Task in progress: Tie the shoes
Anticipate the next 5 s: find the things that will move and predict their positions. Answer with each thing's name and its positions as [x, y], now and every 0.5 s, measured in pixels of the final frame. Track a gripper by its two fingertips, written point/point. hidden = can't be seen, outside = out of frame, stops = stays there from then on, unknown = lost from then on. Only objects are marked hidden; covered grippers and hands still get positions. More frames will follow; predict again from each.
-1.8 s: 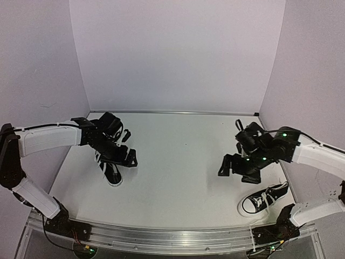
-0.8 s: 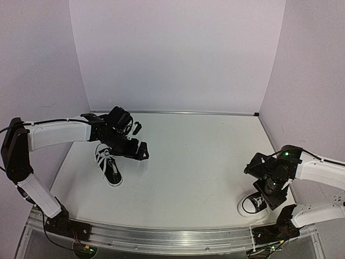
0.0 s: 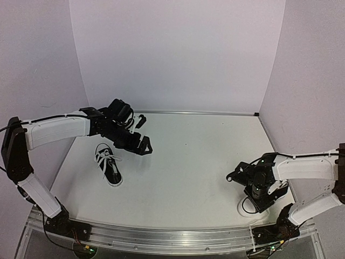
black sneaker with white toe cap: [263, 199] [263, 199] [263, 199] [263, 199] [263, 199] [263, 199] [257, 179] [203, 152] [172, 152] [167, 169] [165, 174]
white shoelace: [262, 210] [262, 210] [262, 210] [262, 210] [262, 210] [262, 210] [256, 198] [207, 154] [182, 151] [178, 163] [172, 169]
left gripper: [152, 153]/[137, 153] [150, 152]/[135, 153] [148, 151]/[133, 152] [152, 151]/[136, 152] [158, 146]/[139, 146] [159, 146]/[139, 145] [158, 146]/[138, 145] [144, 131]/[114, 133] [143, 125]/[111, 131] [145, 137]/[113, 141] [144, 152]/[114, 155]
right gripper: [246, 194]/[260, 213] [241, 186]/[251, 200] [222, 159]/[232, 172] [246, 179]/[256, 192] [254, 193]/[267, 208] [257, 200]/[264, 205] [250, 182]/[253, 184] [201, 150]/[205, 150] [178, 147]/[181, 149] [177, 150]/[192, 150] [173, 170]/[189, 171]

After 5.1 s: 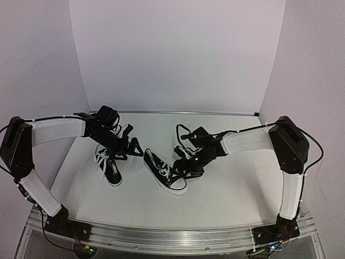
left gripper: [143, 155]/[114, 159] [148, 160]/[119, 162] [152, 157]/[122, 159] [160, 156]/[130, 154] [160, 156]/[130, 153] [157, 155]/[130, 152] [160, 153]/[143, 153] [184, 166]/[171, 167] [191, 172]/[181, 174] [175, 170]/[172, 171] [143, 162]/[140, 162]
right gripper: [170, 177]/[187, 179] [167, 172]/[177, 177] [183, 151]/[196, 153] [194, 153]/[206, 153] [195, 155]/[206, 155] [194, 150]/[197, 150] [193, 128]/[195, 129] [194, 128]/[196, 129] [196, 128]/[198, 129] [194, 135]/[196, 136] [184, 163]/[186, 165]

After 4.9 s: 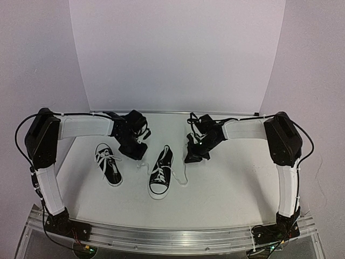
black sneaker with white toe cap: [161, 173] [166, 175] [181, 179] stops
white shoelace: [165, 172] [171, 175] [183, 178] [183, 169] [182, 171] [176, 168] [171, 169] [170, 172] stops
left gripper: [141, 160]/[139, 160] [155, 175]/[153, 176] [169, 176]/[166, 176] [142, 143]/[140, 144] [133, 154]/[131, 155] [129, 151]/[128, 152] [129, 159]/[128, 161] [137, 165]/[135, 167] stops
right gripper: [184, 162]/[186, 163] [183, 173]/[185, 174] [193, 172]/[194, 173] [228, 142]/[230, 144] [236, 148]/[237, 150] [189, 139]/[190, 141] [162, 142]/[169, 146] [168, 138]/[174, 141] [179, 135]/[187, 139] [184, 147]/[195, 149] [184, 153]/[190, 154]

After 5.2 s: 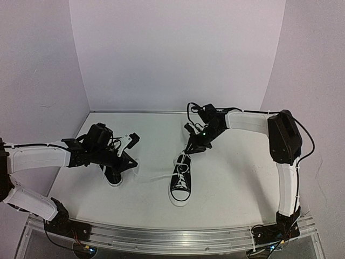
left gripper: [137, 165]/[136, 166] [138, 165]/[137, 166] [138, 165]/[137, 166] [138, 165]/[137, 167] [139, 165]/[138, 167] [139, 164]/[138, 165] [148, 158]/[147, 159] [159, 156]/[158, 158] [165, 155]/[164, 156] [171, 157]/[169, 158] [178, 161]/[177, 163]
right gripper: [184, 153]/[188, 154] [182, 147]/[190, 148] [183, 155]/[192, 156] [184, 154]/[186, 156] [167, 139]/[170, 141] [151, 144]/[166, 145] [171, 152]/[184, 151] [182, 162]/[189, 161] [181, 165]/[187, 164] stops

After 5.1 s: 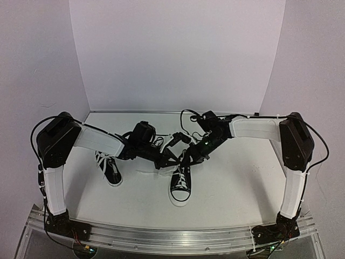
white shoelace: [171, 173] [173, 176] [176, 179] [176, 180] stops
left gripper: [180, 162]/[179, 164] [180, 171]/[179, 172] [184, 176]/[183, 178] [182, 178]/[180, 179] [183, 178]/[181, 180] [185, 179]/[183, 181] [190, 182]/[188, 183] [189, 186]/[188, 187] [189, 186]/[187, 187] stops
right gripper: [181, 166]/[187, 165] [183, 167]/[189, 167] [186, 167]/[192, 169] [189, 173]/[196, 176] [182, 169]/[188, 172] [179, 164]/[185, 168] [192, 165]/[198, 170] [196, 179]/[202, 182] [192, 178]/[196, 180] [187, 174]/[191, 177] [187, 178]/[190, 180]

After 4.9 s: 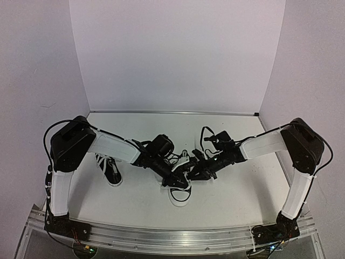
white shoelace: [178, 182] [177, 182] [177, 182] [177, 182] [178, 179] [182, 167] [182, 168] [182, 174] [182, 175] stops
left gripper: [188, 186]/[187, 187] [185, 183]/[178, 184] [161, 170]/[146, 171] [160, 184]/[149, 183] [159, 179]/[157, 180] [141, 158]/[139, 160] [130, 160]/[128, 162] [120, 167]/[118, 169] [124, 169]/[120, 170] [138, 163]/[129, 167] [147, 141]/[133, 148]
right gripper: [187, 178]/[190, 180] [188, 176]/[190, 178] [189, 175]/[191, 176] [190, 174]/[191, 176] [195, 170]/[197, 172] [221, 157]/[223, 159] [235, 162]/[237, 164] [246, 170]/[248, 173] [239, 169]/[244, 173] [223, 154]/[242, 163] [219, 118]/[237, 127]

